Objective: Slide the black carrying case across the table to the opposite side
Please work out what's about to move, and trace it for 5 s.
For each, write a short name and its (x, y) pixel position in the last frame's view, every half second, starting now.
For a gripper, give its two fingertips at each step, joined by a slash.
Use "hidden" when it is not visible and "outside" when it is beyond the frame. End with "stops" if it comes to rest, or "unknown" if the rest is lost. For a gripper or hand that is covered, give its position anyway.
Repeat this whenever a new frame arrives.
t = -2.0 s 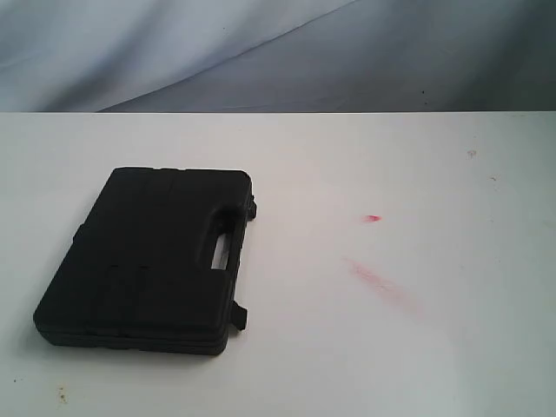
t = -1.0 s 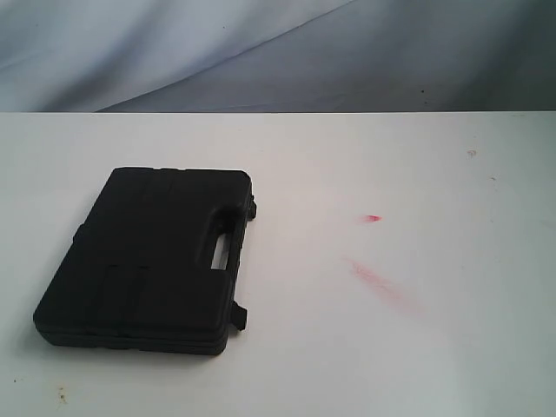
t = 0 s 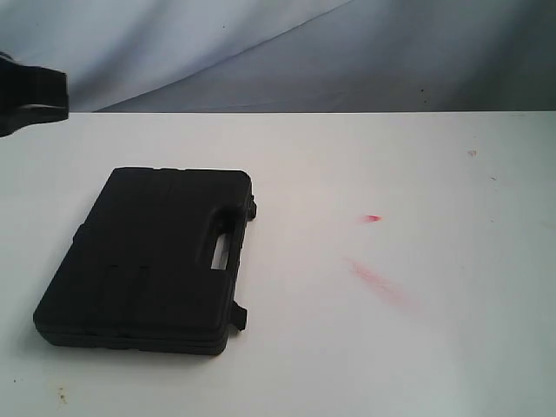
black carrying case: (149, 261) (149, 261) (149, 261) (149, 261) (149, 261) (149, 261) (151, 261) (169, 261) (207, 260) (228, 258) (245, 255)
robot's left gripper: (56, 102)/(56, 102) (193, 171)/(193, 171) (213, 204)/(213, 204) (212, 195)/(219, 195) (235, 221)/(262, 221) (239, 246)/(264, 247) (242, 260)/(257, 260) (259, 259)/(271, 257) (289, 256)/(300, 253) (336, 257)/(348, 254) (338, 257)/(350, 255)

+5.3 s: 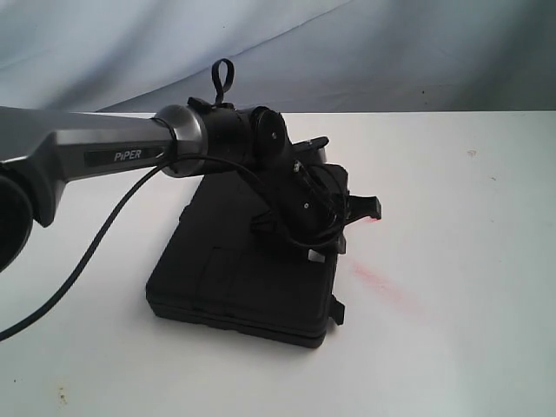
black carrying case: (255, 254) (258, 246) (248, 241) (233, 236) stops
robot's left gripper: (342, 253)/(354, 252) (341, 245)/(372, 245) (319, 243)/(351, 250) (294, 233)/(324, 246) (292, 175)/(325, 187) (289, 182)/(289, 182) (231, 225)/(232, 225) (117, 242)/(118, 242) outside outside outside

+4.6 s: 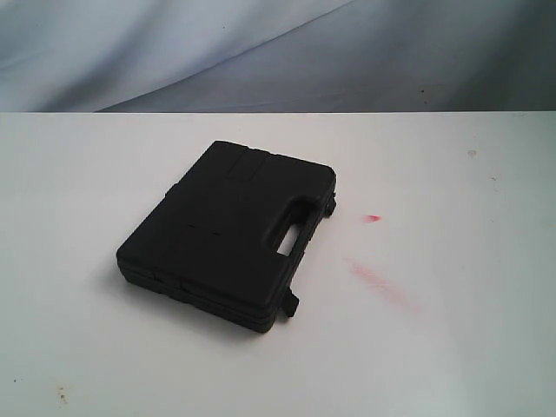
robot's right gripper: outside outside outside outside outside outside outside outside outside (527, 155)/(527, 155) (370, 155)/(370, 155)

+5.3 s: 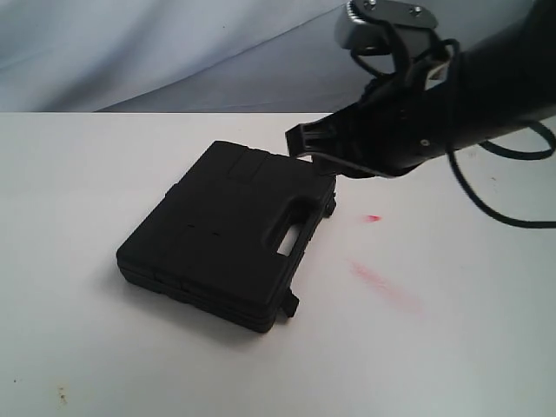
black carrying case: (230, 235) (230, 235) (230, 235) (230, 235) (230, 235) (234, 235) (256, 240) (299, 243) (349, 243) (400, 243) (421, 241)
robot's right gripper: (315, 171)/(315, 171) (309, 220)/(309, 220) (305, 242)/(305, 242) (288, 237)/(315, 243) (285, 255)/(311, 262) (290, 255)/(307, 259) (319, 251)/(333, 251) (376, 247)/(389, 246) (436, 256)/(450, 256) (468, 252)/(482, 252) (482, 248)/(495, 248)

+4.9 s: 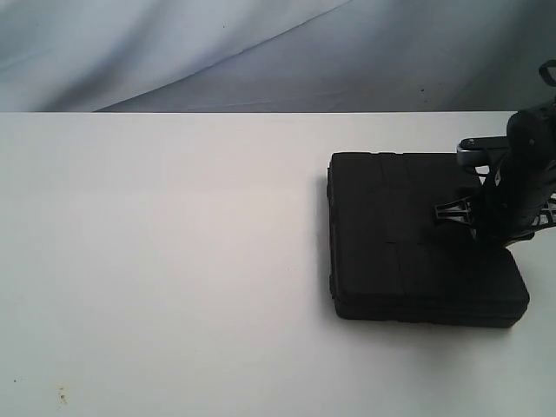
robot's right gripper: (480, 248)/(494, 248) (484, 248)/(497, 247) (484, 248)/(497, 248) (479, 251)/(512, 249) (480, 252)/(512, 250) (488, 224)/(523, 222) (501, 196)/(531, 196) (479, 184)/(506, 182) (510, 203)/(532, 202) outside outside

